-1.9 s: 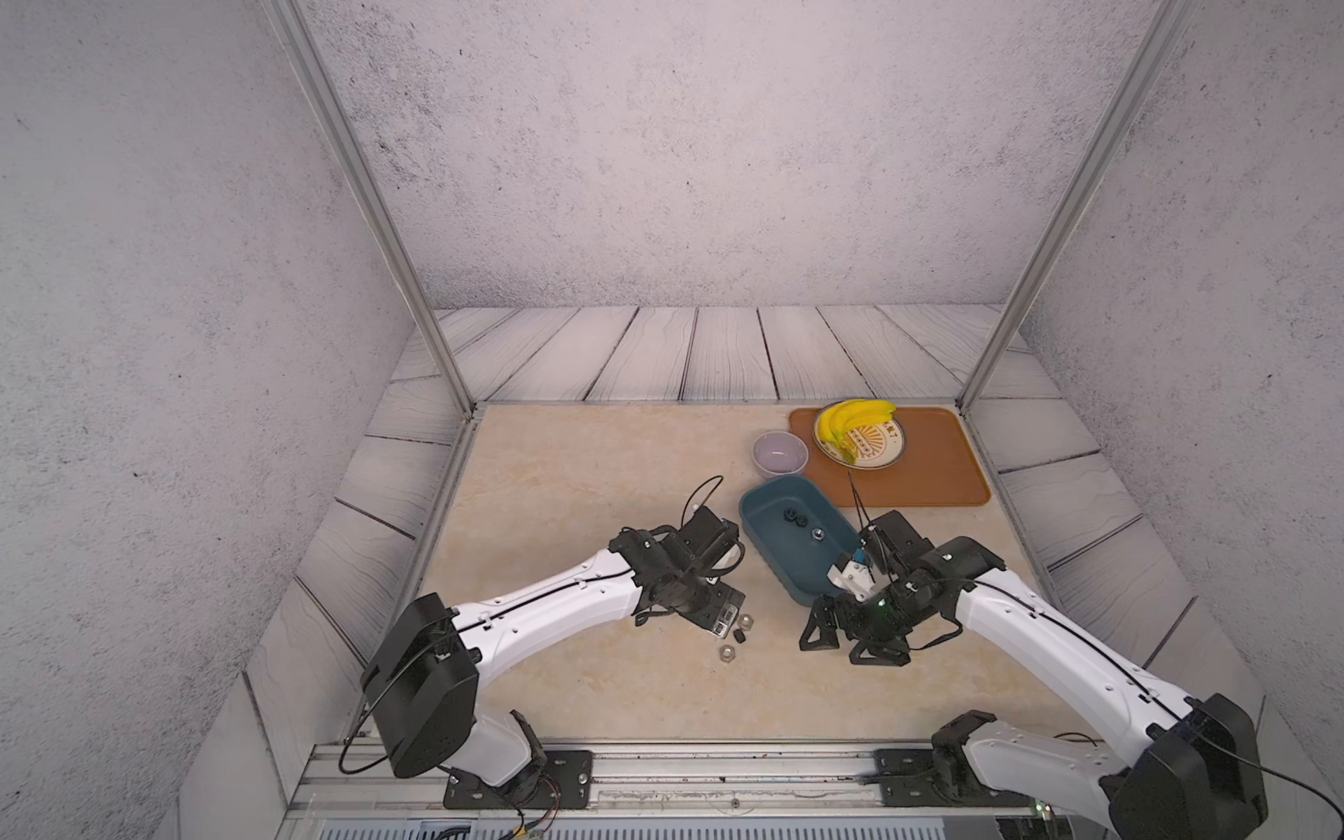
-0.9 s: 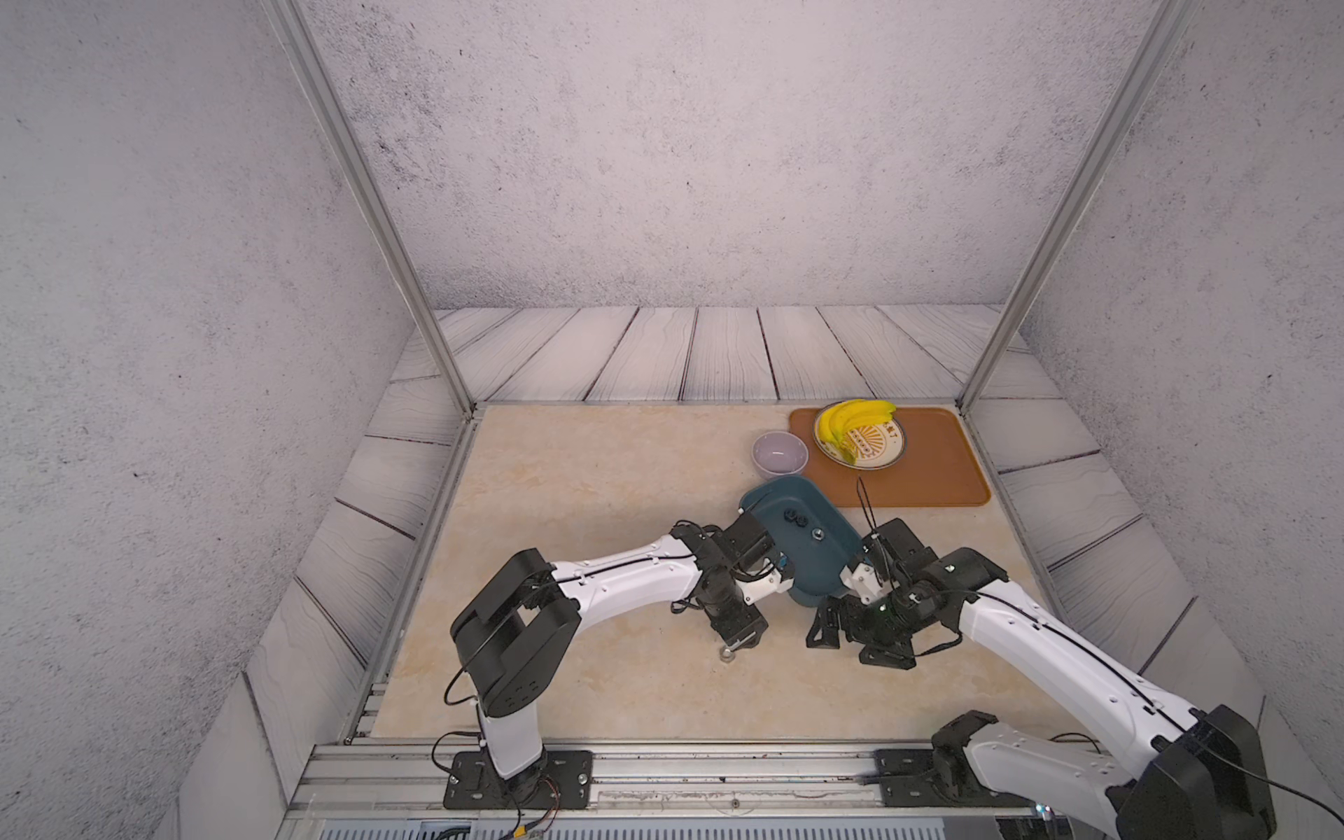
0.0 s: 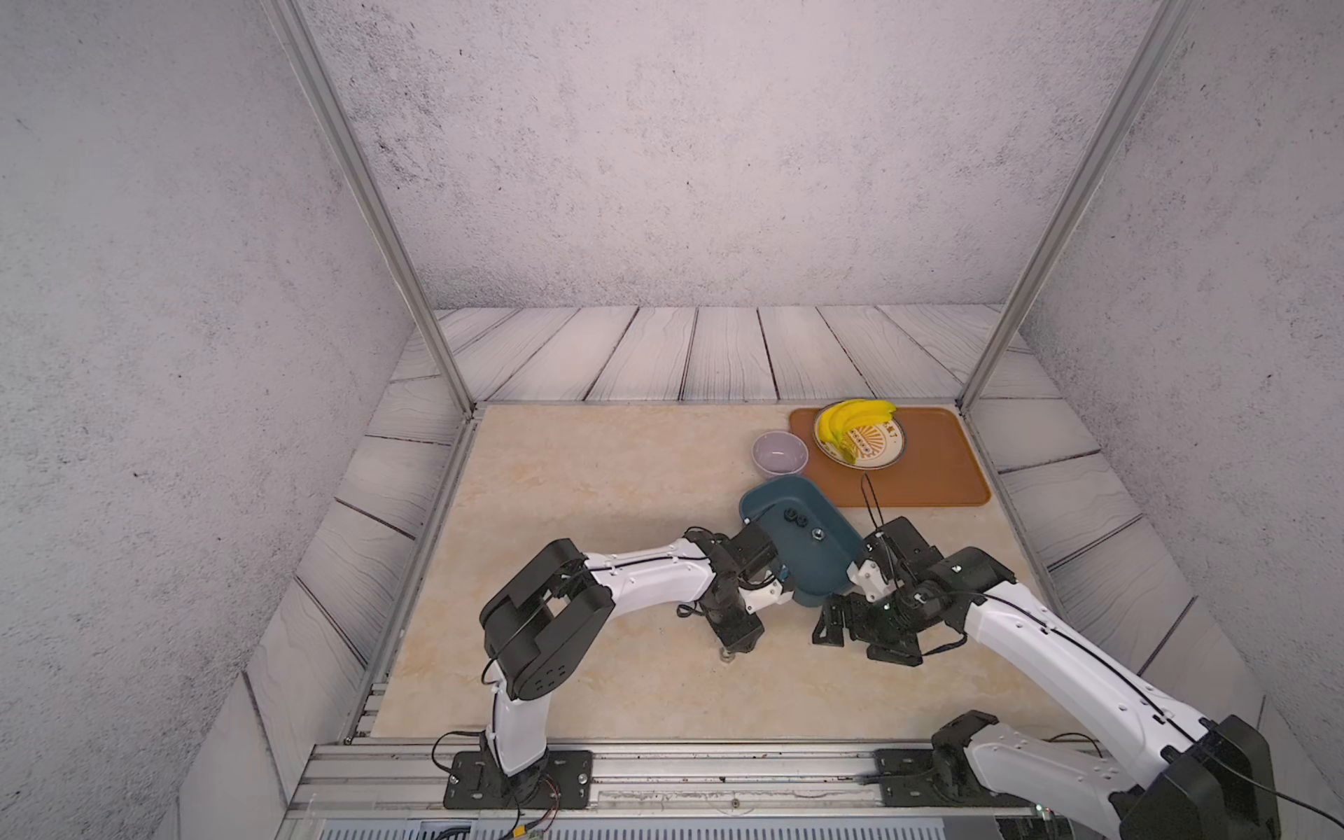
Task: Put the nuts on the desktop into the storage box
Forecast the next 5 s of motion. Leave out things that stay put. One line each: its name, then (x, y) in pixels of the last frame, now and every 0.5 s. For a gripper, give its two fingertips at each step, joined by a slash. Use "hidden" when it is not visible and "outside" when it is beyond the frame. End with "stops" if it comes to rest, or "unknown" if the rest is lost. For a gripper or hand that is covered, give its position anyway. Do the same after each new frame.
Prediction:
robot's left gripper: (739, 632)/(750, 651) (735, 630)/(746, 647) (736, 633)/(745, 648) (739, 635)/(745, 646) (751, 617)/(758, 629) (764, 631)/(767, 645) (778, 622)/(780, 637) (784, 622)/(785, 637) (781, 622)/(783, 637) (782, 614)/(786, 649) (778, 594)/(787, 657)
robot's right gripper: (813, 640)/(867, 656) (814, 637)/(867, 653) (814, 635)/(868, 651) (814, 635)/(868, 651) (817, 617)/(870, 628) (800, 616)/(837, 630) (786, 629)/(811, 643) (775, 622)/(795, 637) (772, 624)/(782, 632) (774, 627)/(783, 634) (789, 612)/(800, 616)

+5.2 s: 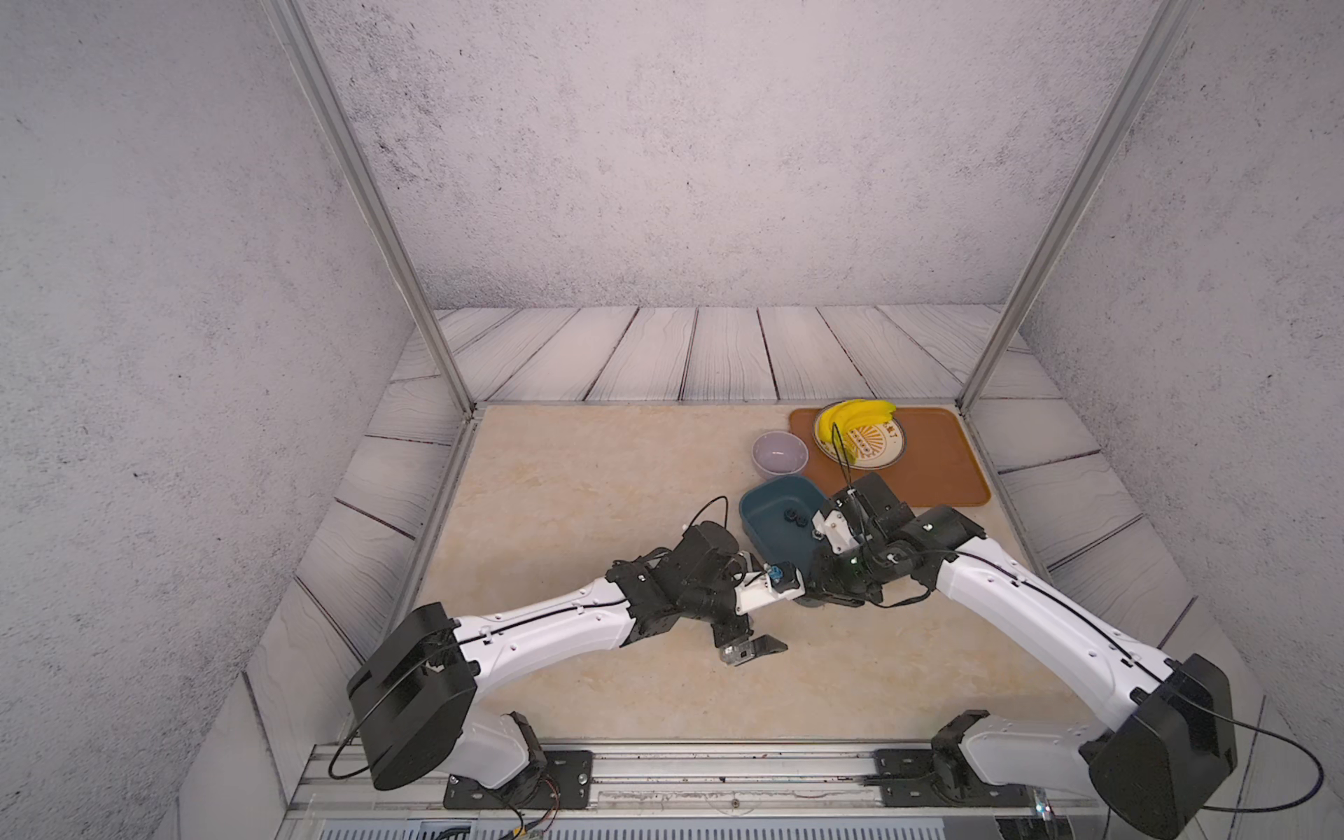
robot's left gripper: (773, 586)/(785, 647) (769, 565)/(791, 623) (773, 569)/(798, 624) (777, 572)/(802, 626) (776, 576)/(801, 630) (775, 573)/(801, 626) (744, 546)/(783, 595) (677, 541)/(732, 565) (657, 544)/(715, 559) (675, 562)/(729, 583) (688, 597)/(731, 621)
robot's right gripper: (799, 593)/(812, 595) (825, 567)/(839, 569) (832, 553)/(846, 555) (829, 550)/(842, 552) (824, 553)/(839, 554) (822, 541)/(851, 544) (823, 515)/(863, 521) (826, 529)/(881, 534) (838, 565)/(890, 560) (839, 578)/(888, 564) (818, 607)/(857, 588)

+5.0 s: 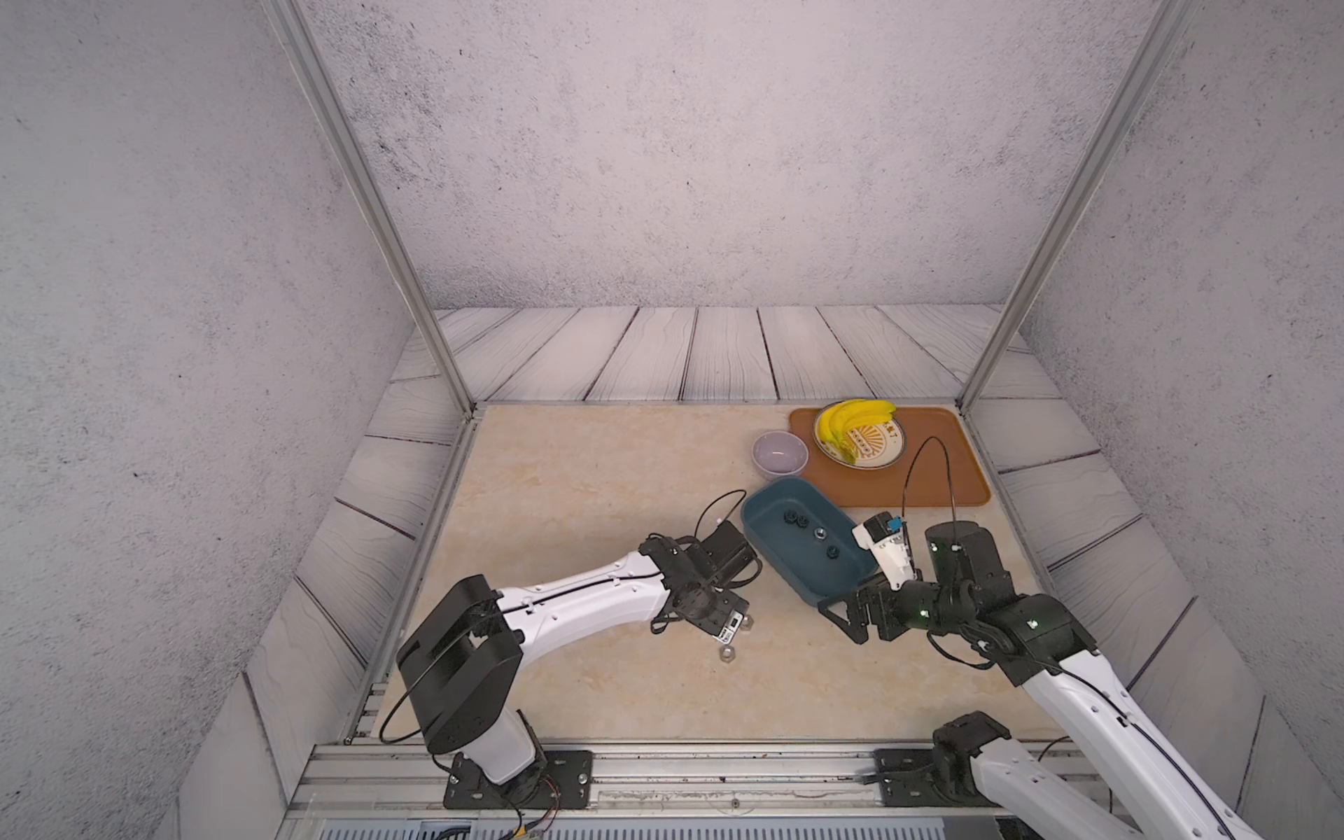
robot's left gripper: (688, 597)/(731, 621) (700, 611)/(730, 631) (702, 617)/(726, 632) (708, 618)/(725, 629) (714, 618)/(725, 625) (725, 599)/(736, 606) (748, 552)/(759, 559) (774, 534)/(785, 540) (787, 541)/(798, 546) (777, 542)/(787, 547) (766, 552)/(776, 558)
robot's right gripper: (818, 607)/(857, 588) (810, 613)/(845, 594) (808, 613)/(843, 598) (807, 613)/(843, 599) (804, 613)/(839, 599) (796, 600)/(836, 602) (793, 594)/(830, 597) (846, 563)/(899, 557) stops

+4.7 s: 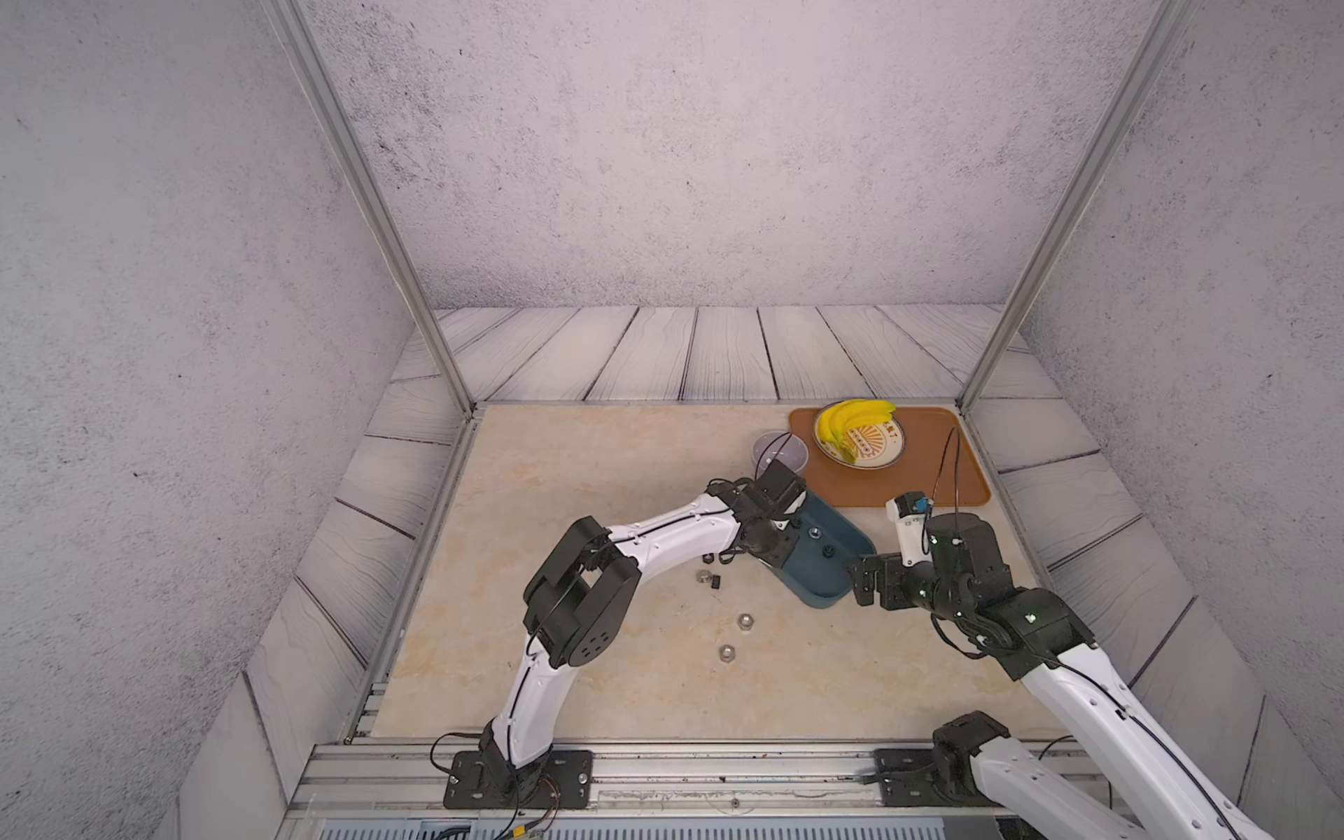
teal storage box: (809, 546) (789, 556) (784, 560) stops
robot's left gripper: (771, 545)/(781, 551) (757, 561)/(767, 568) (752, 566)/(763, 573) (767, 551)/(777, 558) (762, 557)/(772, 564) (761, 546)/(785, 560) (763, 514)/(796, 531) (693, 493)/(746, 516) (612, 555)/(666, 556) (608, 620)/(653, 598) (620, 629)/(655, 598)
robot's right gripper: (844, 566)/(899, 561) (845, 568)/(900, 563) (845, 569)/(900, 564) (831, 573)/(881, 565) (815, 580)/(862, 575) (813, 581)/(859, 577) (817, 567)/(865, 559) (786, 568)/(816, 561) (739, 605)/(784, 583) (719, 609)/(761, 583) (709, 589)/(736, 574)

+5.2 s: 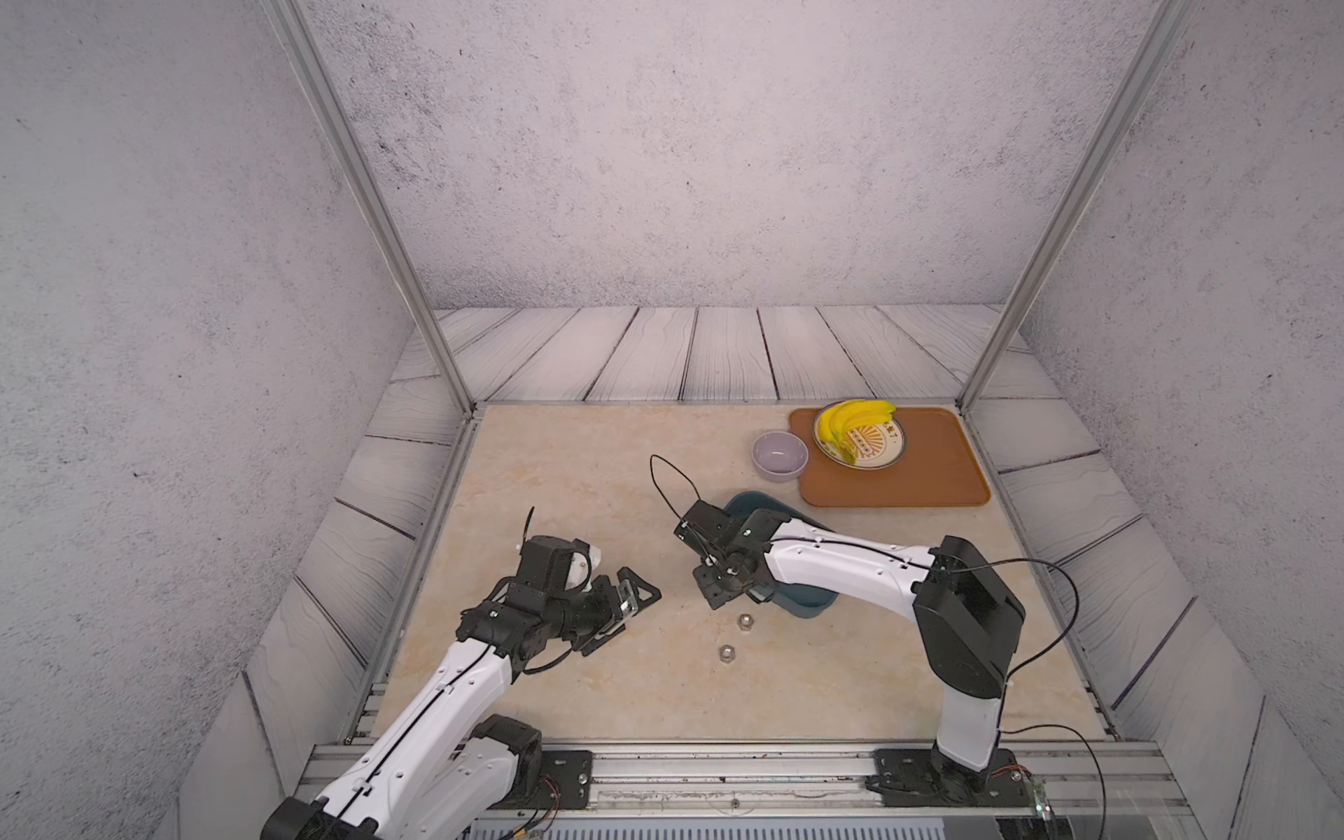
robot's left gripper: (624, 625)/(659, 594) (623, 620)/(658, 591) (623, 621)/(659, 592) (624, 620)/(659, 592) (624, 620)/(659, 592) (624, 620)/(660, 592) (625, 620)/(660, 592) (637, 615)/(670, 592) (655, 574)/(689, 561) (690, 553)/(733, 563) (719, 553)/(757, 586)
robot's right gripper: (707, 591)/(733, 576) (705, 589)/(727, 578) (711, 589)/(726, 581) (710, 588)/(725, 580) (710, 588)/(724, 579) (706, 583)/(721, 573) (714, 582)/(722, 576) (711, 563)/(720, 558) (744, 536)/(753, 534) (783, 544)/(792, 547) (783, 549)/(791, 553)

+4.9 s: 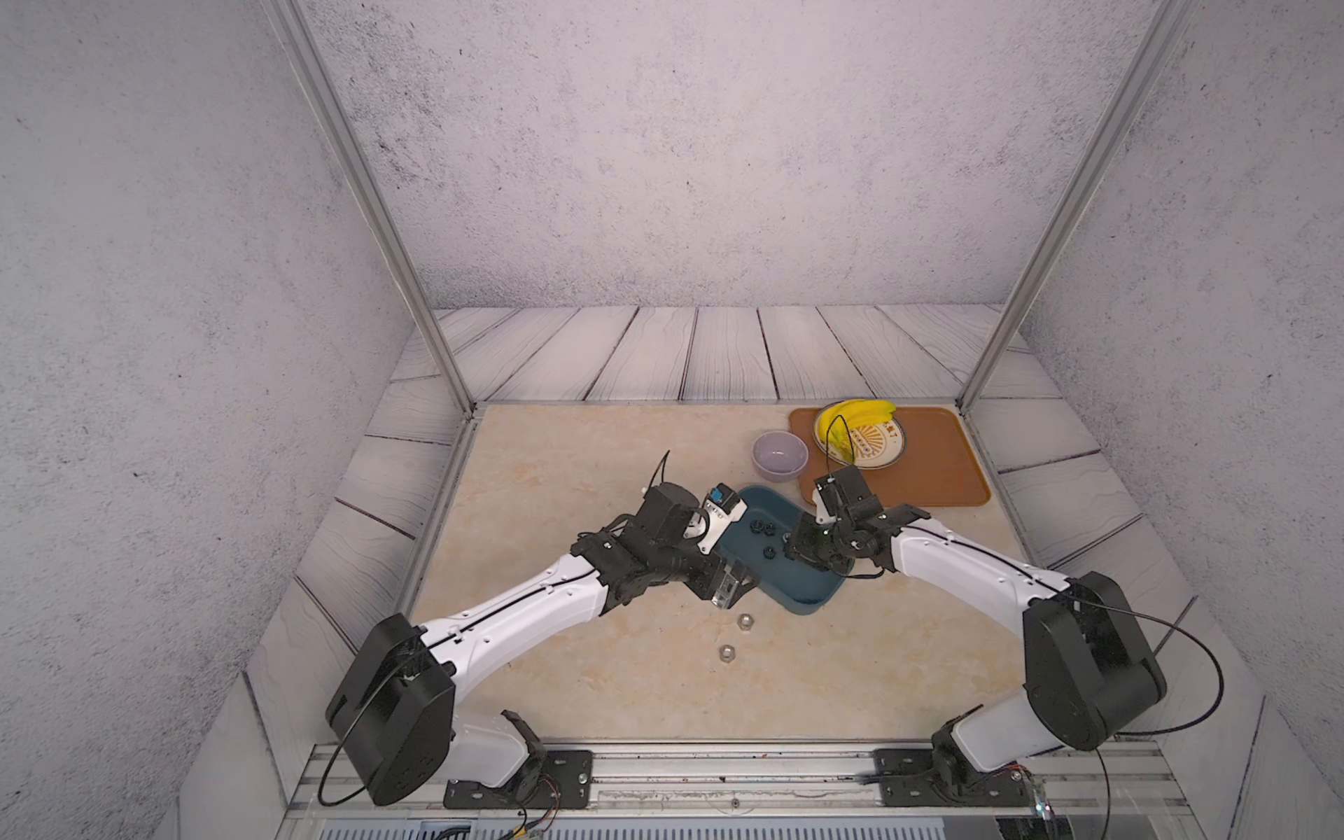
robot's left gripper: (718, 548)/(757, 579) (718, 558)/(754, 595) (717, 560)/(754, 597) (718, 560)/(754, 598) (719, 561)/(756, 598) (718, 560)/(755, 597) (699, 549)/(743, 579) (689, 531)/(738, 560) (700, 542)/(741, 568) (703, 547)/(735, 576) (701, 566)/(722, 586)
robot's right gripper: (784, 548)/(792, 552) (780, 549)/(787, 555) (780, 548)/(787, 554) (781, 546)/(795, 557) (790, 539)/(804, 550) (785, 544)/(799, 552) (788, 526)/(810, 533) (803, 539)/(855, 538) (827, 593)/(878, 583) (831, 608)/(881, 597) (832, 610)/(884, 599)

